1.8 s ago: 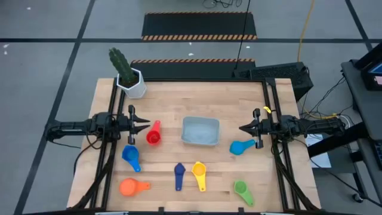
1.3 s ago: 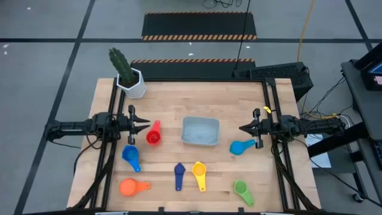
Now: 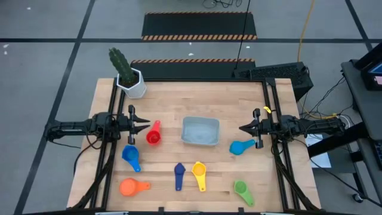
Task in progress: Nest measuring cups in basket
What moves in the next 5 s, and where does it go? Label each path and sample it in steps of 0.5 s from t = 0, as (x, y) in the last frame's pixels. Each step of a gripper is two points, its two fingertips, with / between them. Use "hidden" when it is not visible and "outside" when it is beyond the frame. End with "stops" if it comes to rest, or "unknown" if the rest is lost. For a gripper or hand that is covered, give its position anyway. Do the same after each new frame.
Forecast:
robot's right gripper: (239, 129)/(239, 129) (239, 129)/(239, 129) (239, 129)/(239, 129) (239, 129)/(239, 129) (239, 129)/(239, 129) (239, 129)/(239, 129) (240, 128)/(240, 128) (244, 123)/(244, 123) (240, 118)/(240, 118) (225, 124)/(225, 124) (216, 143)/(216, 143)

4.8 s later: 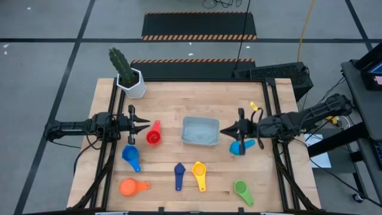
orange measuring cup: (133, 187) (133, 187) (133, 187) (133, 187) (133, 187) (133, 187) hidden (133, 187) (133, 186) (134, 182) (138, 179)
robot's left gripper: (150, 122)/(150, 126) (149, 125)/(148, 128) (150, 137)/(148, 141) (158, 159)/(157, 163) (157, 178)/(157, 182) (154, 183)/(154, 190) (149, 180)/(150, 192) (148, 180)/(149, 191) (149, 184)/(149, 189) (150, 185)/(150, 187) (153, 188)/(153, 189)
robot's right gripper: (220, 133)/(220, 133) (211, 151)/(211, 151) (209, 154)/(209, 154) (210, 156)/(210, 156) (208, 166)/(208, 166) (212, 174)/(212, 174) (212, 181)/(212, 181) stops

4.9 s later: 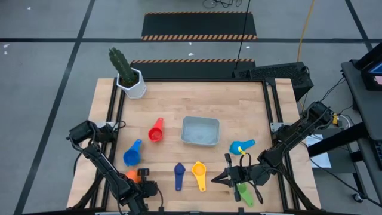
orange measuring cup: (137, 180) (144, 176) (157, 168) (178, 162) (187, 154) (191, 153) (195, 161) (198, 167) (197, 166) (197, 164) (196, 156)
robot's left gripper: (152, 188)/(152, 188) (159, 187)/(159, 187) (178, 173)/(178, 173) (196, 173)/(196, 173) (206, 171)/(206, 171) (206, 166)/(206, 166) (209, 174)/(209, 174) (211, 177)/(211, 177) (210, 176)/(210, 176) (212, 174)/(211, 175) (211, 163)/(210, 175)
robot's right gripper: (211, 181)/(211, 181) (212, 181)/(212, 181) (212, 181)/(212, 181) (213, 173)/(213, 173) (211, 163)/(211, 163) (212, 156)/(212, 155) (214, 171)/(214, 163) (211, 177)/(212, 167) (205, 176)/(206, 168) (204, 171)/(204, 170) (204, 162)/(204, 162)

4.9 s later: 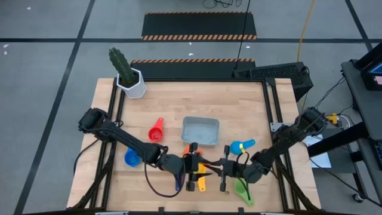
orange measuring cup: (195, 156) (199, 156) (201, 155) (202, 154) (200, 146) (194, 133) (193, 126) (193, 124) (192, 126) (196, 130) (205, 130)
robot's left gripper: (212, 164)/(211, 175) (201, 166)/(199, 175) (193, 185)/(191, 194) (184, 192)/(182, 201) (183, 165)/(183, 173) (174, 140)/(176, 146) (164, 126)/(166, 132) (165, 127)/(166, 134) (165, 126)/(167, 133) (177, 134)/(177, 140) (190, 132)/(190, 138)
robot's right gripper: (204, 163)/(204, 163) (208, 164)/(208, 164) (216, 176)/(216, 176) (216, 165)/(216, 165) (208, 157)/(208, 156) (200, 141)/(200, 141) (196, 130)/(196, 130) (200, 127)/(200, 127) (199, 129)/(199, 129) (205, 134)/(205, 134) (220, 130)/(220, 129)

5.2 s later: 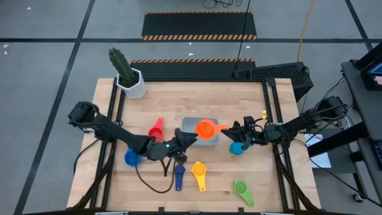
orange measuring cup: (209, 130) (209, 130) (208, 132) (204, 135) (201, 139) (201, 148) (201, 151) (202, 149) (202, 150) (201, 151) (202, 146)
robot's left gripper: (198, 135)/(197, 139) (201, 132)/(199, 134) (200, 136)/(200, 136) (198, 137)/(198, 137) (191, 147)/(191, 147) (190, 155)/(190, 155) (190, 158)/(190, 158) (191, 155)/(190, 155) (190, 157)/(190, 157) (189, 158)/(189, 158) (193, 146)/(191, 150)
robot's right gripper: (221, 130)/(221, 130) (220, 130)/(220, 130) (219, 131)/(219, 131) (218, 139)/(217, 134) (220, 146)/(221, 133) (220, 146)/(221, 139) (216, 147)/(217, 145) (216, 147)/(216, 146) (216, 148)/(216, 147) (216, 149)/(216, 149) (216, 145)/(216, 145)

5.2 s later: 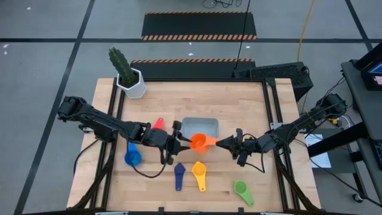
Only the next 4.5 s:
orange measuring cup: (202, 143) (203, 142) (203, 133) (202, 125) (200, 126) (198, 127) (196, 128) stops
robot's left gripper: (192, 141)/(190, 147) (182, 138)/(182, 147) (176, 147)/(176, 155) (178, 152)/(178, 160) (177, 154)/(177, 163) stops
robot's right gripper: (216, 144)/(216, 144) (216, 142)/(216, 142) (212, 133)/(212, 133) (211, 125)/(211, 125) (204, 129)/(204, 129) (201, 129)/(201, 129) (202, 128)/(202, 128) (203, 132)/(202, 131) (203, 136)/(203, 135) (205, 138)/(204, 136)

